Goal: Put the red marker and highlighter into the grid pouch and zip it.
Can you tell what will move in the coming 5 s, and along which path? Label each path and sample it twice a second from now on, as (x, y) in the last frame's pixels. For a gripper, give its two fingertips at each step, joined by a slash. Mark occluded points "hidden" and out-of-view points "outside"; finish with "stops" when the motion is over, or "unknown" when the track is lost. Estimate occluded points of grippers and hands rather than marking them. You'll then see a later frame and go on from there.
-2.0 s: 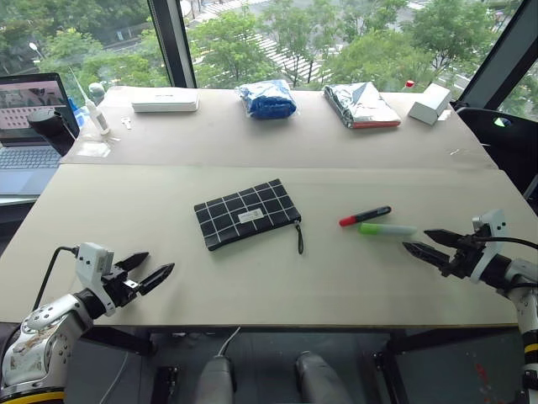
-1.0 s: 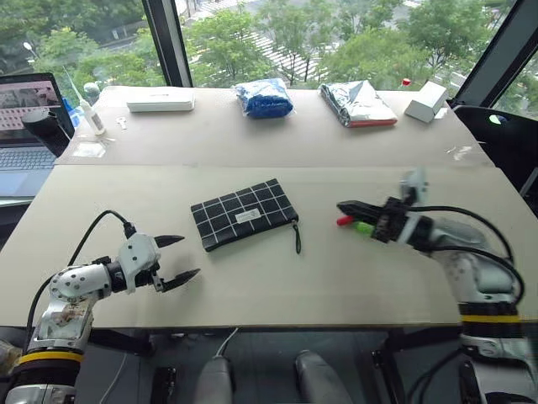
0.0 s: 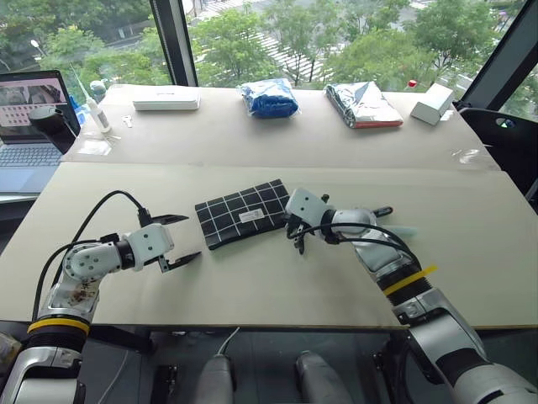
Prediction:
black grid pouch: (247, 215) (249, 213) (250, 212) (250, 209) (250, 206) (249, 204) (256, 200) (258, 199) stops
left gripper: (189, 217)/(201, 252) (202, 210)/(213, 245) (217, 201)/(228, 237) (226, 210)/(231, 232) (234, 219)/(235, 227) (236, 221)/(235, 225) (239, 215)/(239, 219) (240, 211)/(240, 215) stops
right gripper: (282, 216)/(280, 219) (283, 218)/(281, 220) (284, 219)/(282, 221) (281, 210)/(278, 216) (279, 202)/(273, 210) (310, 153)/(292, 167) (319, 199)/(301, 217) (317, 199)/(299, 216) (294, 205)/(282, 217) (266, 213)/(258, 221) (237, 221)/(235, 225)

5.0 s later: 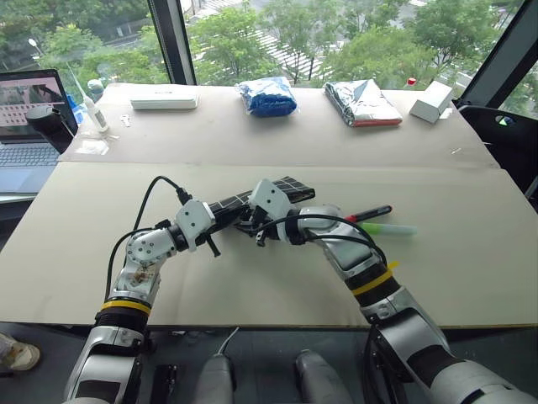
green highlighter: (388, 230) (388, 230) (389, 230) (391, 230) (388, 225) (381, 215) (362, 201) (325, 210) (312, 203) (290, 201) (279, 200)
right gripper: (237, 221)/(235, 225) (329, 203)/(320, 219) (394, 203)/(380, 225) (399, 212)/(386, 233) (394, 213)/(384, 232) (385, 207)/(378, 222) (361, 197)/(357, 209) (322, 205)/(321, 214) (308, 198)/(307, 208) (283, 197)/(283, 207) (275, 191)/(274, 210)

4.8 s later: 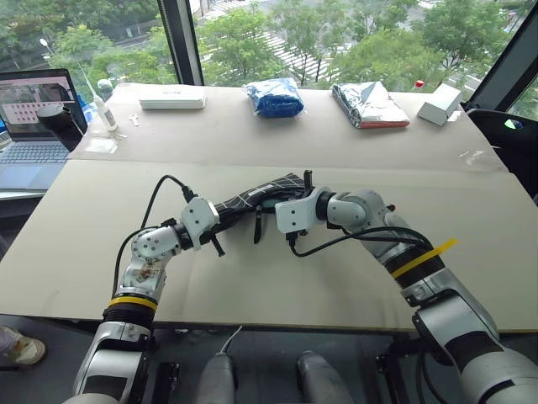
red-capped black marker: (366, 216) (366, 216) (362, 211) (362, 211) (362, 211) (370, 221) (348, 217) (327, 213) (311, 208) hidden hidden
right gripper: (269, 199)/(269, 209) (283, 179)/(282, 211) (361, 181)/(352, 209) (357, 193)/(351, 219) (356, 201)/(351, 226) (361, 214)/(358, 222) (338, 211)/(336, 219) (315, 207)/(313, 216) (296, 202)/(295, 212) (279, 199)/(279, 209) (262, 197)/(262, 207)

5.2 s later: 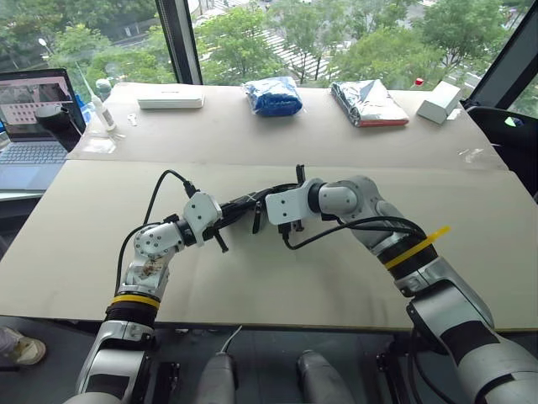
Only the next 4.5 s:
black grid pouch: (269, 201) (271, 201) (272, 201) (274, 201) (274, 201) (276, 200) (277, 200) (277, 199) (293, 212) (292, 223)
left gripper: (248, 205)/(248, 210) (249, 205)/(249, 210) (249, 205)/(249, 210) (250, 205)/(250, 210) (250, 205)/(250, 210) (252, 206)/(252, 210) (253, 206)/(253, 210) (253, 206)/(253, 210) (267, 212)/(266, 217) (262, 210)/(269, 243)
right gripper: (260, 194)/(260, 208) (303, 190)/(301, 211) (311, 213)/(306, 234) (256, 213)/(246, 232) (251, 218)/(248, 222) (290, 205)/(287, 209) (327, 203)/(316, 214) (362, 218)/(347, 235) (393, 223)/(381, 243) (393, 231)/(379, 247)

